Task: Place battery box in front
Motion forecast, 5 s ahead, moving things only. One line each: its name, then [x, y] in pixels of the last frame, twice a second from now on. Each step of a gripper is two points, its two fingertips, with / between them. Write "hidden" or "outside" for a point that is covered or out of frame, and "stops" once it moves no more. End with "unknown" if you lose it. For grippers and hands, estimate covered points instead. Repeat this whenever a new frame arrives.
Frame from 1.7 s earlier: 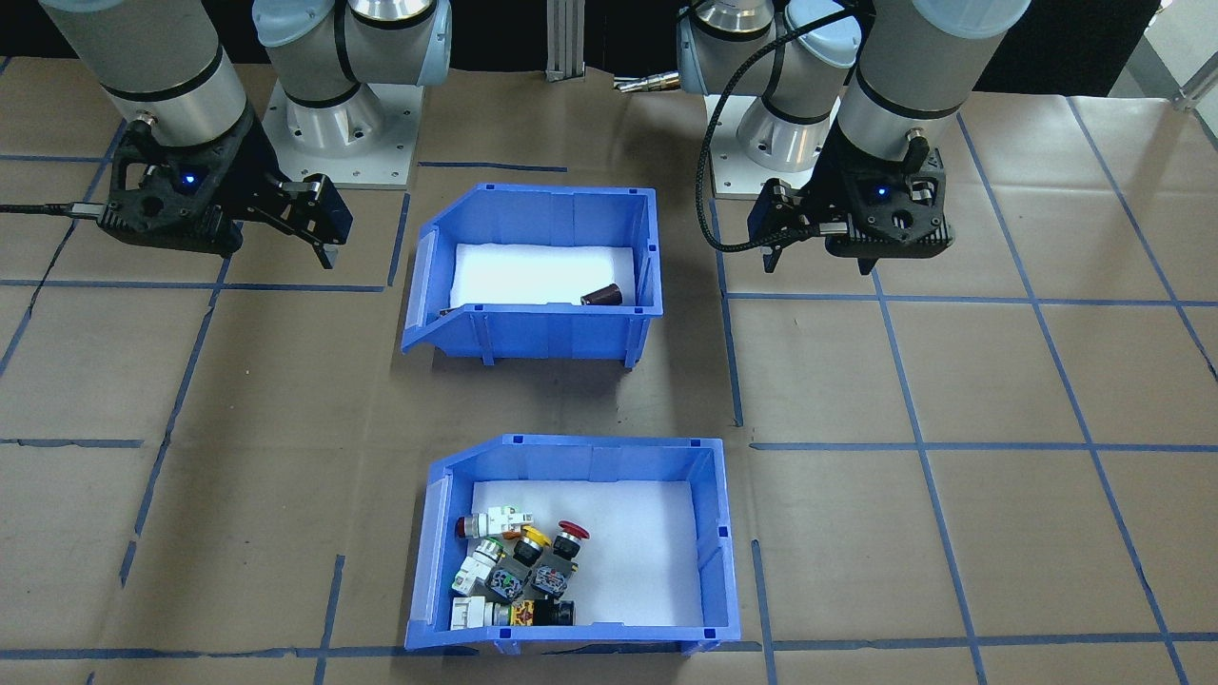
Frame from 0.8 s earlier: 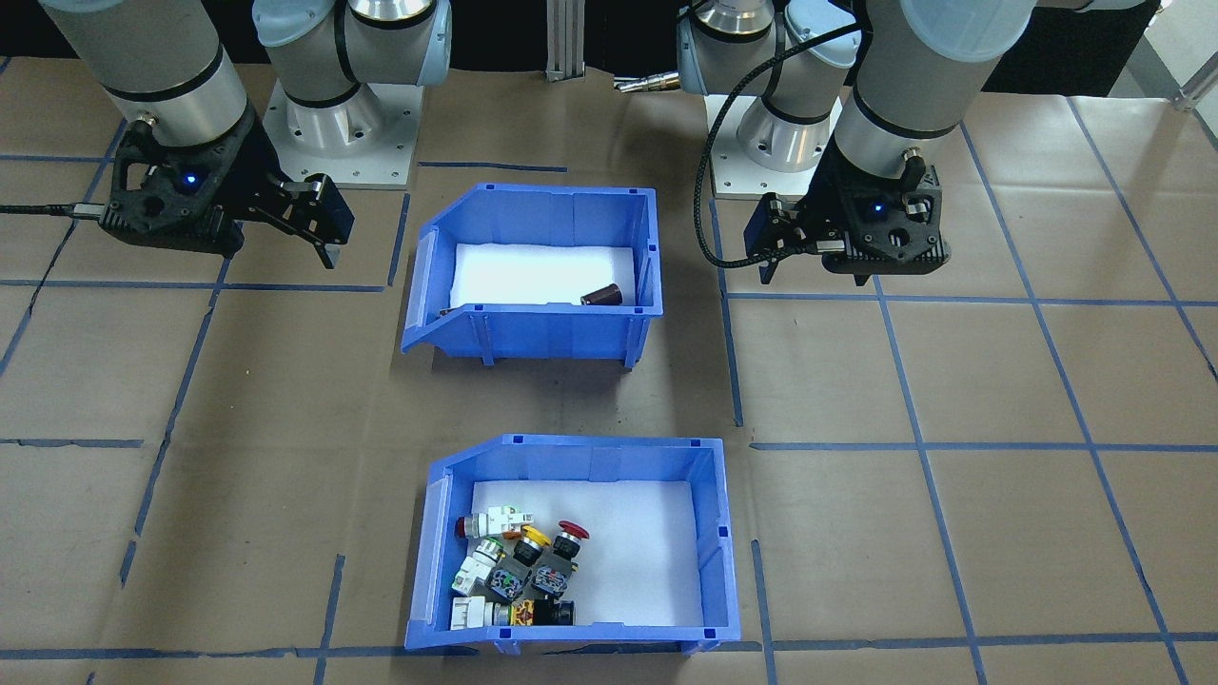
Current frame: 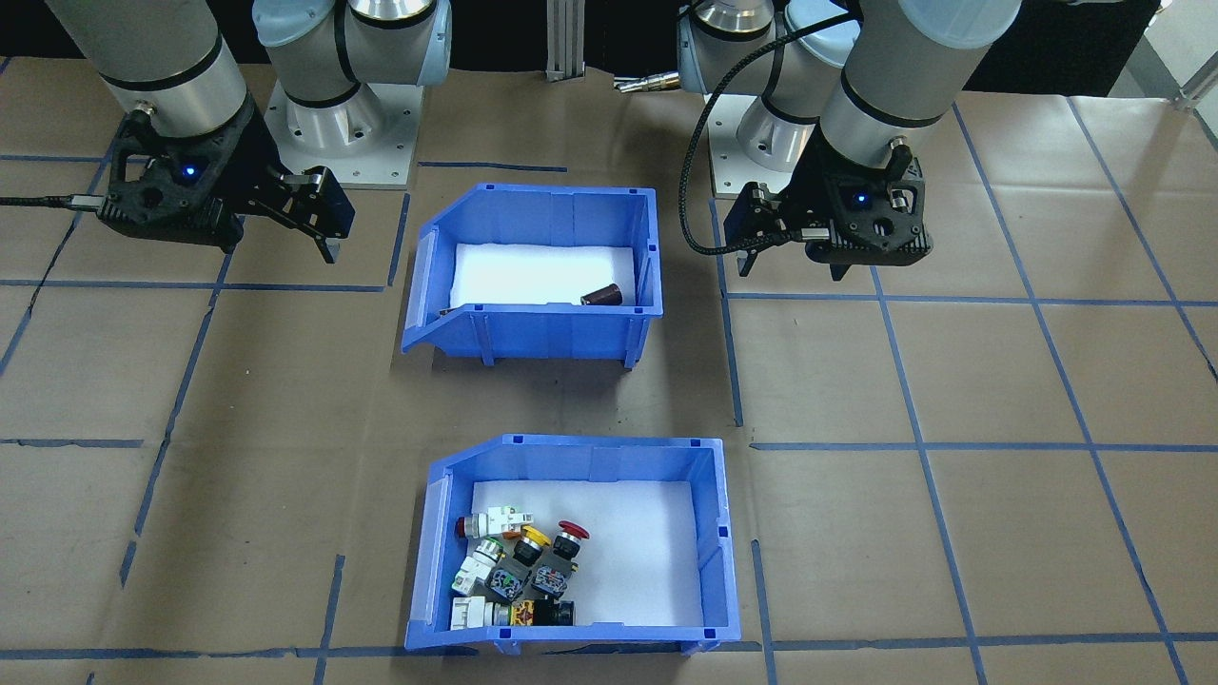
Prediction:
blue bin with batteries: [539, 278] [539, 278] [539, 278] [539, 278] [539, 278] [539, 278] [539, 278] [539, 278] [541, 281] [566, 285] [619, 307]
blue bin with push buttons: [577, 544] [577, 544] [577, 544] [577, 544] [577, 544] [577, 544] [577, 544] [577, 544] [577, 544] [571, 550] [503, 555]
left gripper: [331, 261]/[228, 249] [353, 298]/[257, 306] [375, 334]/[286, 362] [422, 372]/[350, 399] [499, 410]/[453, 415] [575, 448]/[556, 430] [624, 480]/[622, 447] [625, 493]/[623, 464] [620, 486]/[620, 472] [608, 484]/[608, 477] [530, 483]/[531, 475]
right gripper: [744, 274]/[837, 280] [711, 251]/[798, 250] [678, 227]/[759, 221] [653, 209]/[720, 198] [638, 196]/[681, 181] [622, 183]/[643, 164] [604, 187]/[609, 165] [589, 209]/[591, 188] [592, 206]/[593, 195] [613, 208]/[613, 201] [662, 231]/[662, 223]

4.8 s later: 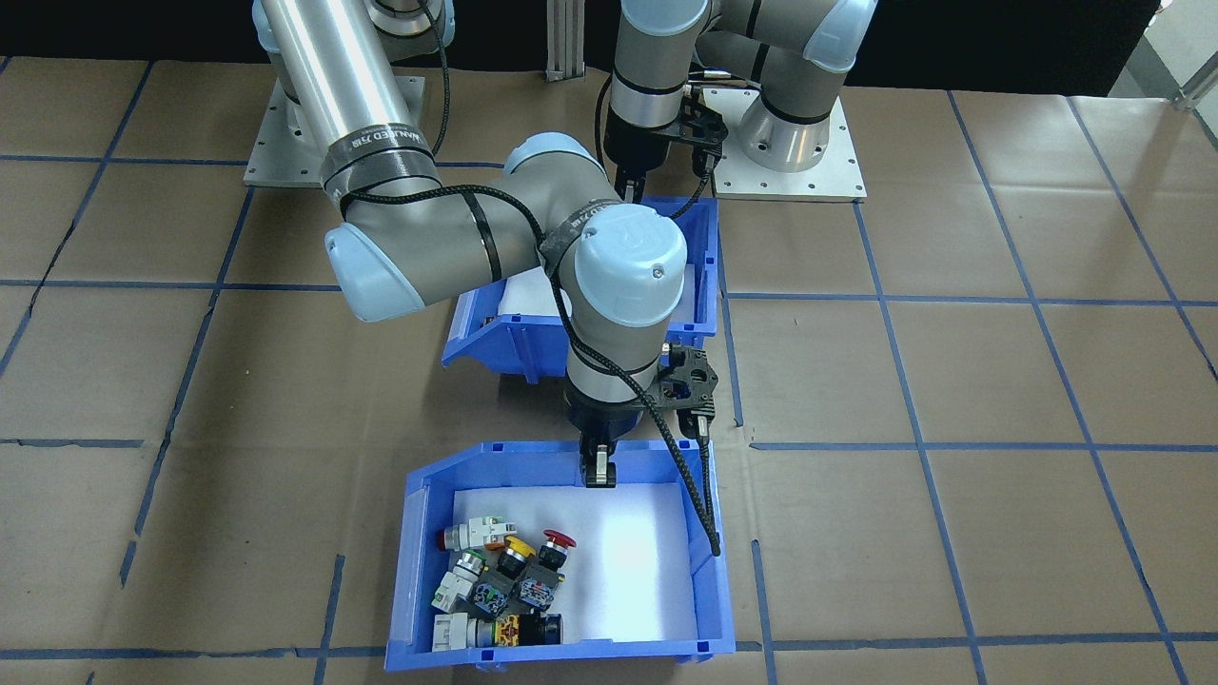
blue bin with batteries: [588, 289] [657, 330] [725, 370] [743, 425] [703, 493] [622, 522] [549, 548] [543, 546] stops
blue bin with push buttons: [565, 556] [426, 554] [287, 553] [200, 515] [174, 439] [193, 395] [210, 355] [219, 348] [228, 342] [271, 322] [339, 293]
left gripper: [598, 485]/[598, 478] [446, 479]/[448, 472] [295, 473]/[298, 466] [194, 434]/[198, 426] [155, 359]/[159, 351] [195, 318]/[197, 311] [231, 281]/[233, 273] [237, 276]/[239, 268] [243, 271]/[245, 263] [285, 252]/[287, 245] [355, 224]/[357, 217]
right gripper: [632, 211]/[632, 204] [700, 256]/[700, 248] [767, 300]/[769, 292] [792, 357]/[793, 349] [763, 424]/[765, 417] [677, 452]/[678, 445] [600, 477]/[600, 469] [603, 471]/[607, 454] [606, 465]/[614, 440] [659, 419]/[695, 400] [751, 344]/[832, 341]

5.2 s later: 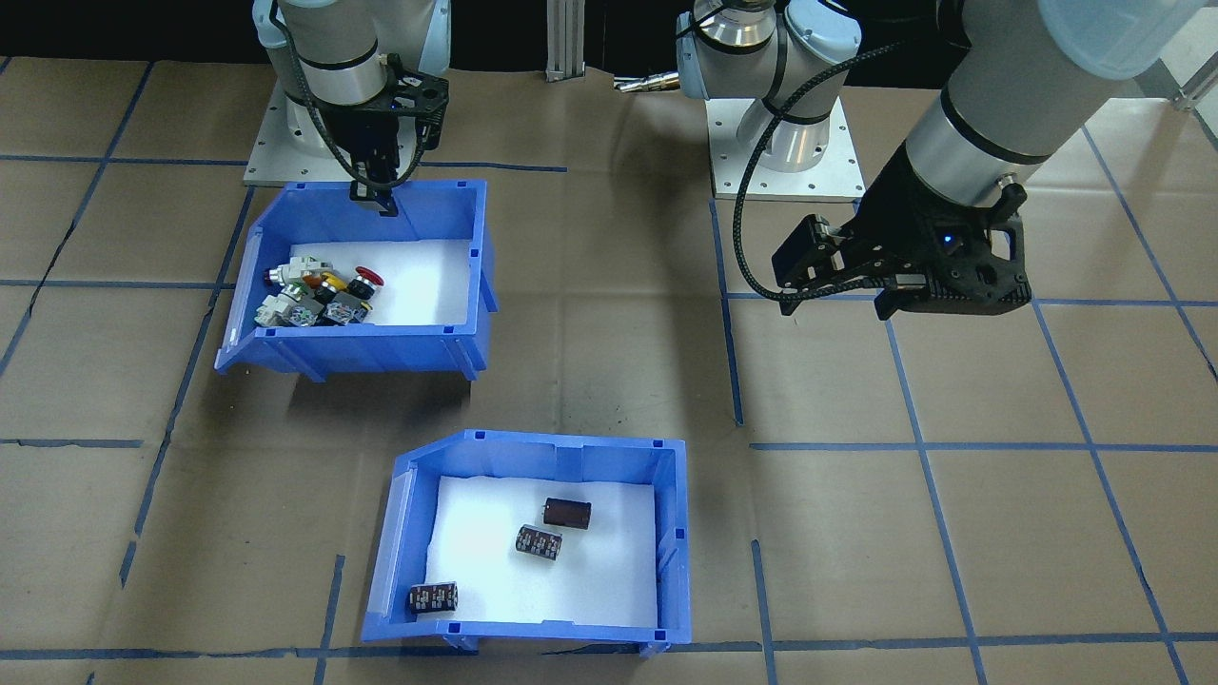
blue bin with push buttons: [365, 282] [414, 284] [462, 286] [494, 288] [502, 290] stops
left gripper: [383, 213]/[384, 205] [431, 217]/[433, 209] [480, 221]/[481, 213] [516, 225]/[516, 217] [522, 229]/[521, 220] [503, 232]/[496, 217] [483, 234]/[471, 215] [452, 230]/[425, 213] [389, 208]/[318, 214] [342, 197]/[240, 216] [334, 214]/[233, 219]
right gripper: [788, 314]/[887, 318] [795, 294]/[894, 300] [803, 275]/[902, 283] [805, 265]/[904, 272] [802, 267]/[899, 269] [800, 269]/[897, 270] [797, 271]/[894, 271] [795, 272]/[892, 272] [794, 272]/[890, 273] [790, 271]/[886, 274] [779, 267]/[874, 273]

